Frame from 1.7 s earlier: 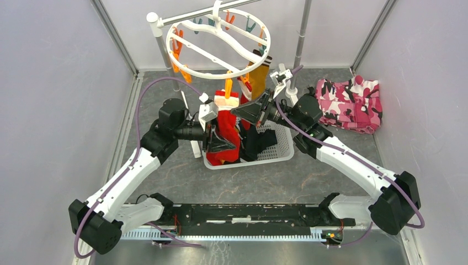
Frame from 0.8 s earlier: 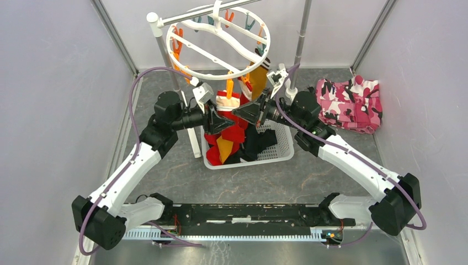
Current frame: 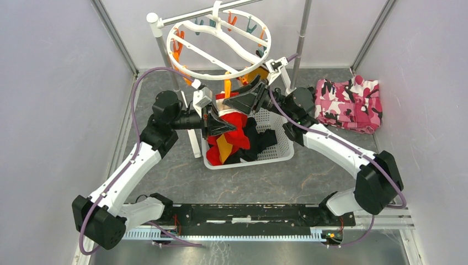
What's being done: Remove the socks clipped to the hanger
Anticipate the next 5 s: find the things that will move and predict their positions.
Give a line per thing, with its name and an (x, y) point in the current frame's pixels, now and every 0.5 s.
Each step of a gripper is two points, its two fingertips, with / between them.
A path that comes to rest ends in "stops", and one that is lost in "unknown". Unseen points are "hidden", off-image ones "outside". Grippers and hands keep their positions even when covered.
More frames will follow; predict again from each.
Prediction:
red sock with white trim: (233, 123) (233, 126) (232, 128) (235, 133) (239, 131) (239, 133) (249, 139) (254, 143) stops
red sock with white trim: (246, 96) (246, 98) (246, 100) (246, 97) (246, 92) (245, 90) (248, 86) (248, 92) (245, 102) (235, 110) (232, 113)
mustard sock with striped cuff: (258, 75) (258, 75) (259, 75) (258, 73) (257, 71) (258, 69) (259, 65) (253, 64) (254, 68) (257, 76) (255, 79)
robot's left gripper: (237, 127)/(237, 127) (236, 129)/(236, 129) (236, 133)/(236, 133) (242, 138)/(242, 138) (239, 120)/(248, 131) (239, 119)/(248, 130) (258, 127)/(264, 140) (245, 135)/(251, 152) (232, 119)/(241, 139) (232, 104)/(242, 123) (238, 120)/(239, 121)
robot's right gripper: (224, 100)/(225, 95) (222, 89)/(223, 87) (224, 88)/(225, 87) (220, 93)/(223, 89) (251, 103)/(265, 94) (245, 91)/(249, 89) (244, 85)/(244, 85) (244, 89)/(244, 89) (242, 102)/(242, 102) (231, 116)/(231, 116) (230, 117)/(230, 117)

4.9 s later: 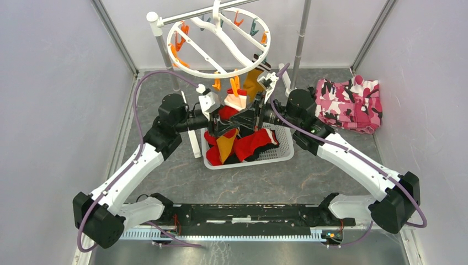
red sock with white trim: (232, 113) (231, 117) (230, 121) (233, 127) (246, 140) (257, 143) stops
mustard sock with striped cuff: (254, 79) (255, 79) (256, 80) (257, 80) (256, 80) (255, 80) (257, 80) (253, 84) (246, 98) (235, 113) (233, 118)
robot's left gripper: (236, 114)/(239, 123) (238, 123)/(238, 123) (238, 124)/(238, 124) (237, 131)/(237, 131) (253, 128)/(259, 140) (239, 124)/(249, 136) (230, 121)/(241, 132) (225, 118)/(236, 130) (228, 111)/(238, 124) (225, 103)/(233, 120) (233, 118)/(233, 118)
robot's right gripper: (230, 118)/(230, 118) (229, 106)/(238, 97) (223, 87)/(229, 83) (224, 84)/(227, 82) (223, 85)/(226, 83) (224, 98)/(235, 89) (259, 94)/(276, 85) (255, 78)/(255, 78) (241, 99)/(241, 99) (235, 111)/(235, 111) (232, 107)/(234, 100)

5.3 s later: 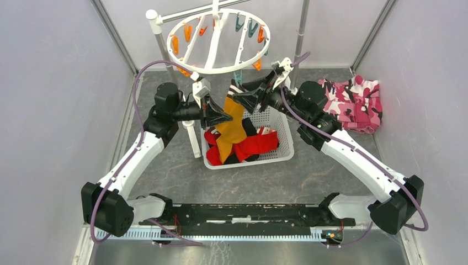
mustard sock with striped cuff: (233, 117) (233, 124) (233, 132) (236, 138) (239, 139) (239, 139) (236, 139) (234, 141) (238, 140) stops
robot's left gripper: (233, 118)/(233, 118) (232, 120)/(232, 120) (231, 120)/(231, 120) (245, 132)/(245, 132) (245, 125)/(252, 138) (223, 133)/(231, 148) (195, 127)/(205, 142) (177, 132)/(190, 141) (170, 117)/(186, 123) (171, 127)/(187, 129) (170, 130)/(187, 132)
robot's right gripper: (234, 94)/(243, 84) (228, 79)/(237, 72) (231, 71)/(231, 71) (229, 80)/(236, 75) (234, 97)/(250, 86) (245, 123)/(260, 113) (232, 138)/(236, 136) (238, 143)/(243, 141) (260, 107)/(279, 103) (306, 116)/(328, 121) (326, 125)/(347, 134)

